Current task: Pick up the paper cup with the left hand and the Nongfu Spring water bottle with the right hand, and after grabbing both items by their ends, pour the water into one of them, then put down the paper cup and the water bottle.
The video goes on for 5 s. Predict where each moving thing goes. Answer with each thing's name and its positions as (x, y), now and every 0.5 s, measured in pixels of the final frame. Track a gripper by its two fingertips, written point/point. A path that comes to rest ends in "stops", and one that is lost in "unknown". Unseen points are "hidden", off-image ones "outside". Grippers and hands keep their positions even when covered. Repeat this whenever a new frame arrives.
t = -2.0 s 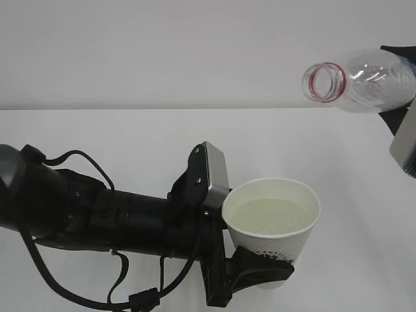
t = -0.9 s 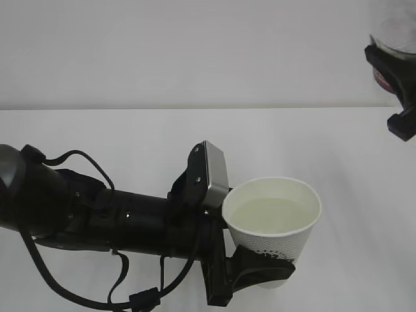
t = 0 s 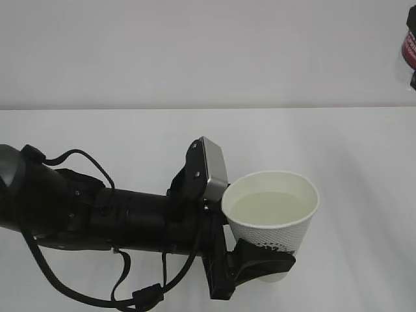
clear water bottle with red label: (413, 40) (411, 56) (401, 63) (392, 86) (386, 106) (369, 117) (356, 117) (351, 117) (350, 117) stops
robot's left gripper: (282, 228)/(295, 268) (282, 226)/(296, 266) (280, 221)/(296, 259) (280, 221)/(296, 259) (279, 221)/(295, 259) stops
robot's right gripper: (414, 16)/outside (412, 35)/outside (393, 51)/outside (372, 89)/(402, 86) (358, 119)/(385, 116) (346, 130)/(372, 128) (336, 127)/(361, 125) (331, 123)/(354, 122) (330, 126)/(353, 124) stops

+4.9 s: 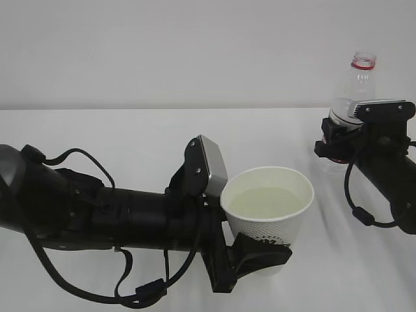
white paper cup: (267, 215) (267, 215) (267, 215) (267, 215) (267, 215) (267, 215) (267, 215) (267, 215) (267, 215) (267, 214) (265, 204)
clear water bottle with red label: (348, 117) (345, 117) (343, 118) (342, 119) stops
robot's left gripper: (277, 223)/(292, 260) (277, 223)/(292, 260) (277, 223)/(292, 260) (277, 223)/(292, 260) (277, 223)/(292, 260) (277, 223)/(292, 260) (277, 223)/(292, 260) (277, 223)/(292, 260) (277, 223)/(292, 260) (277, 223)/(292, 260) (275, 210)/(293, 244)
robot's right gripper: (328, 126)/(352, 124) (323, 127)/(349, 124) (322, 127)/(349, 124) (318, 126)/(352, 122) (316, 126)/(350, 121) (317, 128)/(351, 123) (321, 141)/(355, 137) (330, 145)/(367, 140) (349, 129)/(389, 127) (367, 113)/(411, 107) (375, 107)/outside

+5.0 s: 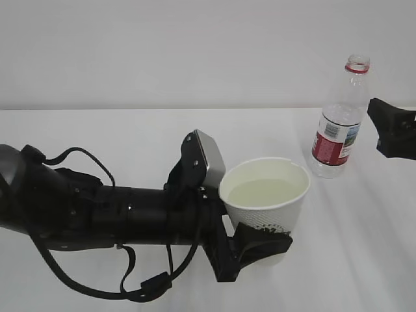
white paper cup: (265, 205) (259, 185) (233, 166) (208, 147) (176, 142) (144, 136) (105, 126) (68, 124) (45, 132) (49, 142) (52, 152)
robot's left gripper: (275, 214)/(293, 249) (272, 195)/(293, 223) (262, 176)/(286, 201) (222, 156)/(243, 173) (188, 153)/(208, 166) (157, 143)/(177, 153) (117, 132)/(138, 139) (79, 136)/(103, 138) (58, 139)/(84, 140) (58, 145)/(84, 145) (60, 159)/(85, 159)

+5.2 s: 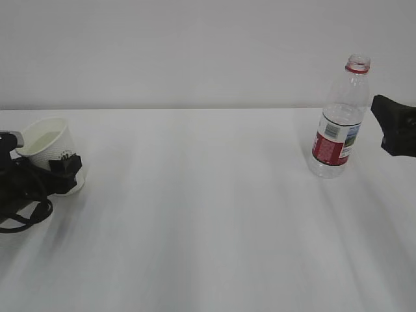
white paper cup: (53, 155) (51, 156) (51, 156) (50, 162) (50, 168) (52, 171) (55, 174) (56, 177) (58, 181) (52, 179) (51, 178)
robot's left gripper: (60, 159)/(84, 159) (57, 159)/(87, 158) (55, 159)/(88, 156) (55, 175)/(88, 170) (56, 182)/(88, 177) (59, 182)/(90, 178) (70, 186)/(101, 185) (68, 194)/(99, 193) (63, 193)/(95, 191) (53, 188)/(87, 191) (52, 189)/(86, 195)

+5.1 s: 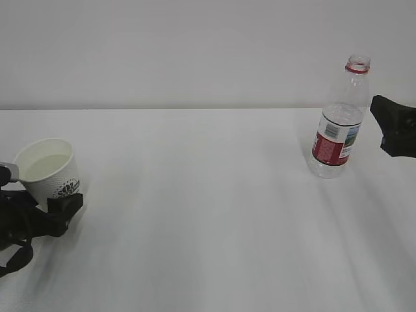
white paper cup: (51, 178) (51, 179) (53, 180) (53, 180) (53, 180) (55, 179) (59, 177) stops
robot's left gripper: (52, 191)/(84, 197) (55, 192)/(89, 199) (54, 194)/(89, 202) (45, 217)/(80, 225) (42, 221)/(76, 230) (38, 185)/(68, 192) (29, 159)/(59, 163) (12, 132)/(40, 133) (12, 131)/(37, 128) outside/(7, 35) outside
robot's right gripper: (378, 105)/outside (378, 105)/outside (378, 105)/outside (378, 104)/outside (378, 104)/outside (387, 102)/outside (412, 89)/outside outside outside outside outside

